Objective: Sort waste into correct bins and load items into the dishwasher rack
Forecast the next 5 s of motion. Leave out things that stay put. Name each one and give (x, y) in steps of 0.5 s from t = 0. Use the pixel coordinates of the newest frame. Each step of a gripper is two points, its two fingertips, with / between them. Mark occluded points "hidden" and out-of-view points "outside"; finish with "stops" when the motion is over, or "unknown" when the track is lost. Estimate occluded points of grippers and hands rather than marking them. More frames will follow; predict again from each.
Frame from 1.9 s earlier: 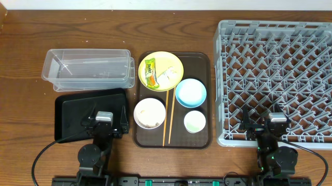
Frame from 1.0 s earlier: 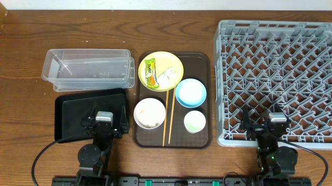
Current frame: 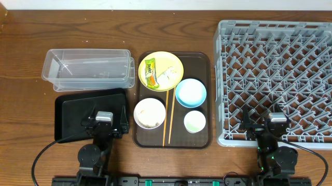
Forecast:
green and orange snack wrapper: (151, 73) (151, 73) (151, 73) (151, 73) (151, 73) (151, 73) (151, 73) (152, 74) (152, 75) (147, 72) (120, 69)
robot's left gripper: (97, 105)/(123, 107) (97, 106)/(123, 107) (98, 104)/(123, 103) (104, 96)/(130, 96) (109, 75)/(134, 75) (134, 60)/(155, 61) (140, 70)/(157, 68) (148, 73)/(158, 73) (152, 75)/(153, 75) (149, 62)/(150, 62) (100, 59)/(100, 59)
robot's right gripper: (245, 106)/(274, 105) (247, 106)/(277, 106) (253, 98)/(284, 99) (250, 94)/(279, 94) (243, 92)/(271, 91) stops

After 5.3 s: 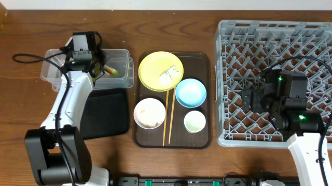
crumpled white tissue: (169, 74) (169, 74) (169, 74) (160, 61) (137, 50) (110, 74) hidden (109, 73) (109, 73) (109, 73) hidden
pale pink bowl: (149, 113) (149, 113) (149, 113) (149, 113) (149, 113) (149, 113) (149, 113) (150, 113) (151, 113) (143, 108) (120, 102)
rice leftovers: (149, 117) (149, 117) (149, 117) (149, 117) (149, 117) (149, 117) (149, 117) (149, 117) (151, 116) (143, 112) (118, 107)
robot's left gripper: (93, 65)/(100, 54) (127, 55)/(141, 52) (157, 70)/(170, 73) (163, 75)/(164, 76) (111, 56)/(112, 54) (103, 65)/(111, 56) (143, 88)/(155, 85) (162, 111)/(171, 111) (166, 115)/(167, 115) (161, 108)/(161, 108) (126, 94)/(127, 94)

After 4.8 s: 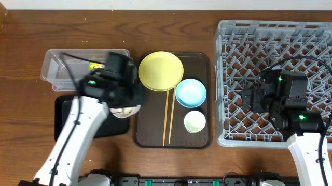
pale pink bowl: (124, 102) (113, 102) (113, 100) (106, 99) (104, 99) (104, 99) (103, 98) (131, 102) (148, 109) (152, 112) (153, 112)
rice leftovers: (124, 106) (108, 109) (107, 119) stops
robot's left gripper: (137, 99)/(138, 99) (114, 97)/(114, 96) (104, 94)/(104, 93) (96, 93)/(95, 92) (97, 95)/(97, 94) (96, 93)/(96, 93) (95, 92)/(95, 92) (128, 97)/(128, 97) (161, 113)/(162, 113) (159, 113)/(170, 116) (175, 106)/(186, 112)

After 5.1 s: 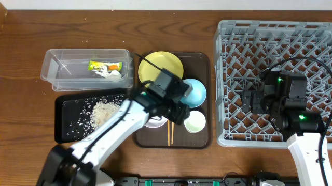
white cup: (195, 121) (192, 125) (178, 71) (188, 69) (197, 72) (201, 73) (201, 72) (201, 71) (211, 67) (249, 63) (277, 78)
robot's left gripper: (178, 111)/(189, 116) (184, 121)/(185, 121) (169, 71)/(169, 71) (189, 70)/(190, 70) (194, 75)/(194, 75) (194, 75)/(194, 75) (194, 75)/(194, 75) (194, 75)/(194, 74) (185, 70)/(189, 68) (153, 74)/(162, 71) (119, 84)/(132, 80)
robot's right gripper: (241, 95)/(269, 93) (241, 95)/(269, 93) (236, 86)/(262, 84) (205, 93)/(214, 77) (205, 82)/(210, 60) (205, 82)/(210, 64) (202, 85)/(206, 66) (203, 81)/(206, 68) (207, 73)/(216, 65) (250, 66)/(264, 65) (288, 88)/(304, 95)

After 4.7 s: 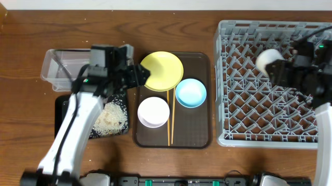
white cup: (270, 63) (282, 89) (290, 111) (281, 113) (279, 113) hidden (279, 113) (279, 113) hidden (279, 113) hidden
light blue bowl: (191, 93) (191, 93) (191, 93) (191, 93) (191, 93) (191, 93) (190, 94) (188, 95) (193, 83) (239, 31) (252, 29)
robot's left gripper: (135, 77)/(146, 74) (117, 86)/(131, 82) (116, 87)/(130, 83) (116, 88)/(130, 84) (115, 96)/(129, 92) (110, 102)/(125, 98) stops
robot's right gripper: (271, 69)/(287, 72) (291, 98)/(307, 106) (286, 106)/(301, 114) (279, 105)/(299, 115) (262, 70)/(279, 75) (194, 71)/(210, 63) (191, 87)/(200, 82) (200, 89)/(200, 89) (209, 69)/(209, 69) (262, 17)/(262, 17) (265, 25)/(265, 25)

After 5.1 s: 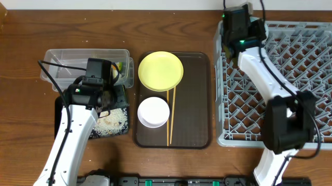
pale pink bowl: (154, 112) (154, 112) (154, 112) (154, 112) (154, 112) (155, 112) (183, 94) (229, 64) (274, 35) (286, 30) (273, 37)
light blue bowl: (253, 31) (246, 34) (234, 48) hidden (233, 53) stops
wooden chopstick: (168, 116) (168, 116) (168, 116) (168, 116) (168, 116) (170, 116) (172, 115) (175, 115) (177, 114) stops
wooden chopstick: (173, 114) (173, 114) (173, 114) (173, 114) (173, 114) (174, 114) (176, 114) (179, 114) (182, 114) stops
robot's left gripper: (110, 102)/(125, 98) (110, 102)/(125, 98) (110, 102)/(125, 98) (110, 103)/(125, 99) (101, 106)/(116, 101) stops
robot's right gripper: (264, 28)/(264, 28) (255, 37)/(255, 37) (242, 54)/(255, 50) (216, 55)/(234, 51) (174, 92)/(188, 85) (167, 111)/(174, 107) (176, 108)/(176, 108) (218, 64)/(218, 64) (301, 26)/(301, 26) (298, 32)/(298, 32) (280, 39)/(280, 39)

